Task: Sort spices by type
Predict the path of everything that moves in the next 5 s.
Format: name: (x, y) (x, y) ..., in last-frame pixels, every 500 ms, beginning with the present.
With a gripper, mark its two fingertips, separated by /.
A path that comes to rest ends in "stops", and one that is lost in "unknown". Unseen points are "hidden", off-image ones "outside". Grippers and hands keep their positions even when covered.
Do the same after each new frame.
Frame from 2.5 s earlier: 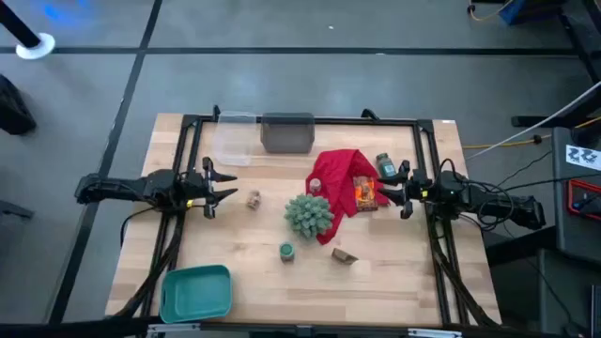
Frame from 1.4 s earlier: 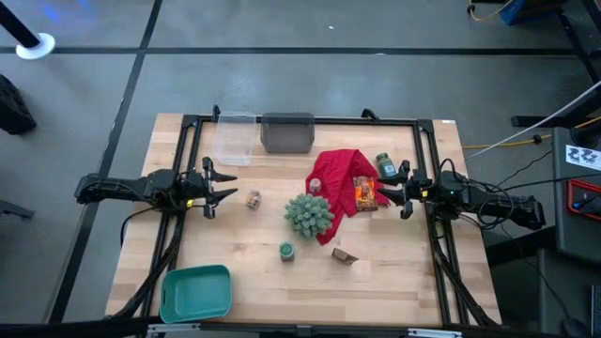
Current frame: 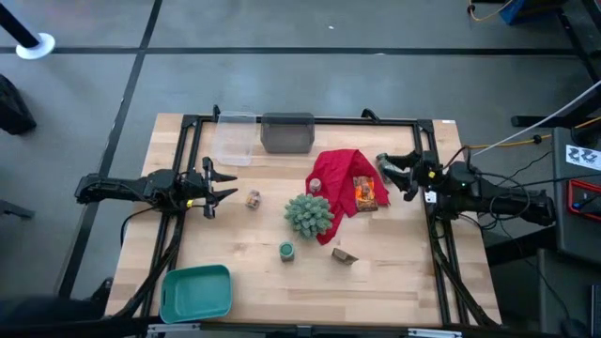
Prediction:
green-lidded spice jar: (386, 167) (387, 170) (387, 171) (387, 171) (386, 169) (385, 166) (378, 160) (362, 133) (336, 129) (309, 125) (287, 121)
robot's left gripper: (237, 180)/(238, 189) (237, 180)/(238, 189) (237, 180)/(238, 189) (237, 180)/(238, 189) (237, 180)/(238, 189) (237, 180)/(238, 189) (237, 180)/(238, 189) (237, 180)/(238, 189) (237, 179)/(238, 188) (231, 169)/(232, 179) (228, 157)/(230, 165)
robot's right gripper: (380, 168)/(384, 156) (381, 152)/(395, 145) (379, 160)/(395, 155) (380, 166)/(395, 161) (382, 171)/(395, 164) (379, 166)/(388, 160) (371, 159)/(381, 153) (356, 131)/(366, 126) (324, 109)/(332, 103) (293, 119)/(299, 110) (286, 126)/(290, 116)

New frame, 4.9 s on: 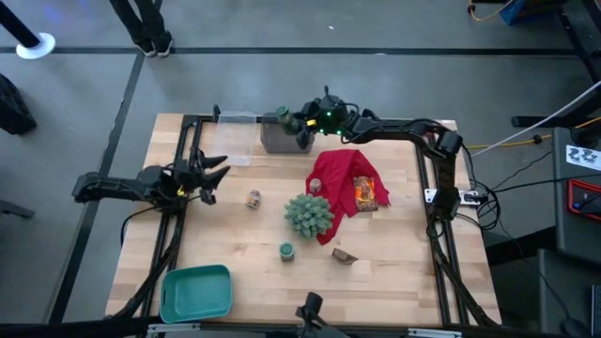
green-lidded spice jar: (287, 121) (285, 123) (285, 124) (284, 125) (283, 130) (283, 133) (283, 135) (284, 136) (282, 133) (280, 129) (279, 128)
robot's left gripper: (227, 158)/(230, 167) (233, 138)/(237, 146) (262, 117)/(268, 125) (266, 121)/(268, 127) (265, 117)/(269, 124) (274, 127)/(278, 138) (281, 130)/(283, 142) (284, 131)/(286, 142) (284, 131)/(286, 141) (283, 124)/(286, 135) (272, 115)/(277, 124)
robot's right gripper: (286, 124)/(291, 115) (284, 127)/(289, 117) (284, 128)/(288, 118) (284, 128)/(288, 119) (283, 133)/(286, 123) (283, 141)/(284, 130) (284, 143)/(284, 132) (284, 144)/(285, 133) (285, 144)/(285, 133) (285, 138)/(289, 124) (290, 128)/(295, 115)

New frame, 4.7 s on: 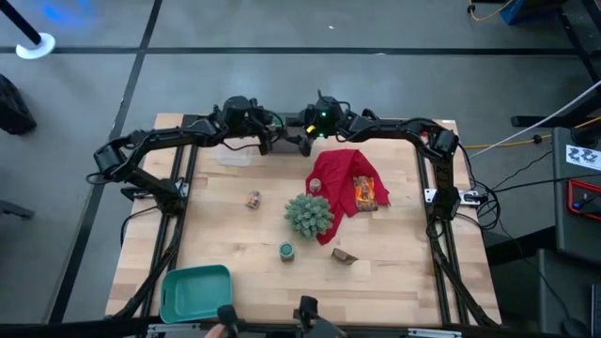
robot's left gripper: (278, 119)/(281, 129) (274, 117)/(279, 126) (278, 119)/(284, 127) (279, 121)/(284, 129) (278, 121)/(284, 129) (278, 120)/(283, 129) (277, 117)/(285, 128) (272, 117)/(279, 130) (246, 167)/(256, 176) (244, 187)/(256, 195) (249, 196)/(260, 204)
robot's right gripper: (286, 137)/(289, 124) (292, 122)/(298, 109) (306, 120)/(312, 105) (315, 119)/(321, 104) (317, 121)/(323, 106) (320, 123)/(325, 108) (321, 124)/(326, 109) stops

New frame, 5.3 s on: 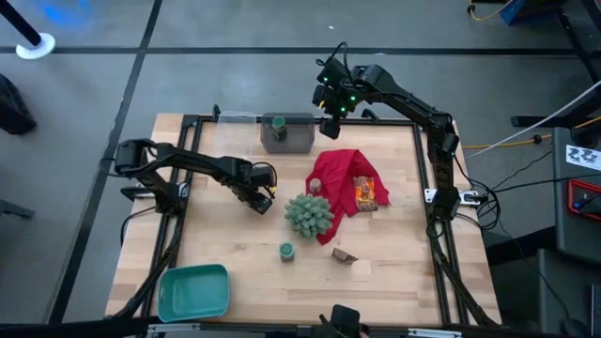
robot's left gripper: (250, 197)/(258, 203) (255, 192)/(262, 197) (248, 149)/(257, 156) (238, 124)/(248, 127) (243, 128)/(253, 129) (239, 126)/(249, 127) stops

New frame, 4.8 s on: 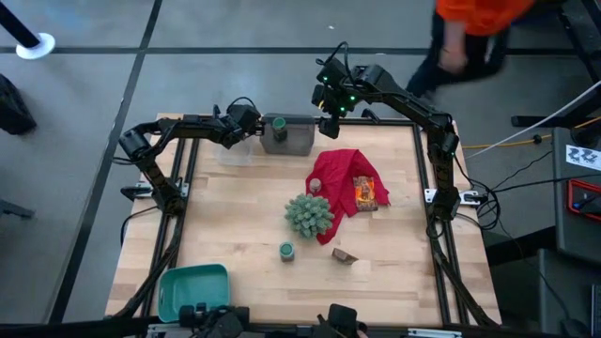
robot's left gripper: (237, 122)/(249, 123) (237, 121)/(249, 122) (240, 116)/(252, 120) (261, 146)/(268, 155) (265, 158)/(270, 170) (268, 172)/(270, 185) (270, 183)/(271, 197) (270, 185)/(270, 199) (276, 187)/(275, 202) (282, 208)/(278, 224) (295, 219)/(291, 236)
robot's right gripper: (320, 127)/(324, 112) (321, 128)/(325, 113) (327, 134)/(331, 120) (328, 169)/(327, 154) (327, 225)/(328, 207) (334, 262)/(340, 242) (349, 261)/(357, 244) (349, 258)/(355, 248) (348, 246)/(348, 245) (343, 235)/(343, 235) (326, 240)/(326, 239)

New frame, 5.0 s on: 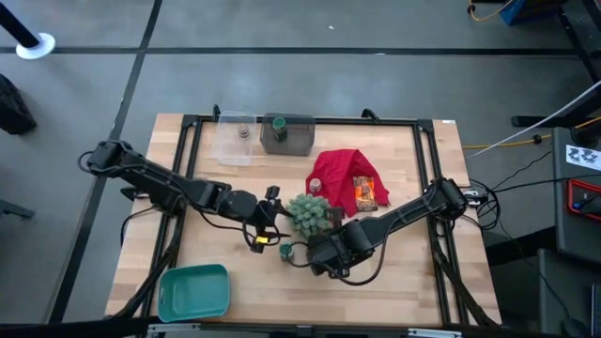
robot's left gripper: (295, 219)/(291, 236) (300, 228)/(296, 244) (308, 226)/(305, 242) (308, 231)/(308, 232) (306, 219)/(306, 219) (300, 229)/(300, 230) (295, 230)/(295, 231) stops
robot's right gripper: (326, 240)/(326, 239) (318, 237)/(318, 236) (315, 235)/(315, 235) (315, 235)/(315, 235) (319, 245)/(319, 244) (319, 245)/(319, 243) (336, 250)/(337, 239) (355, 251)/(356, 236) (349, 256)/(350, 242) (341, 255)/(340, 242) (342, 256)/(341, 245)

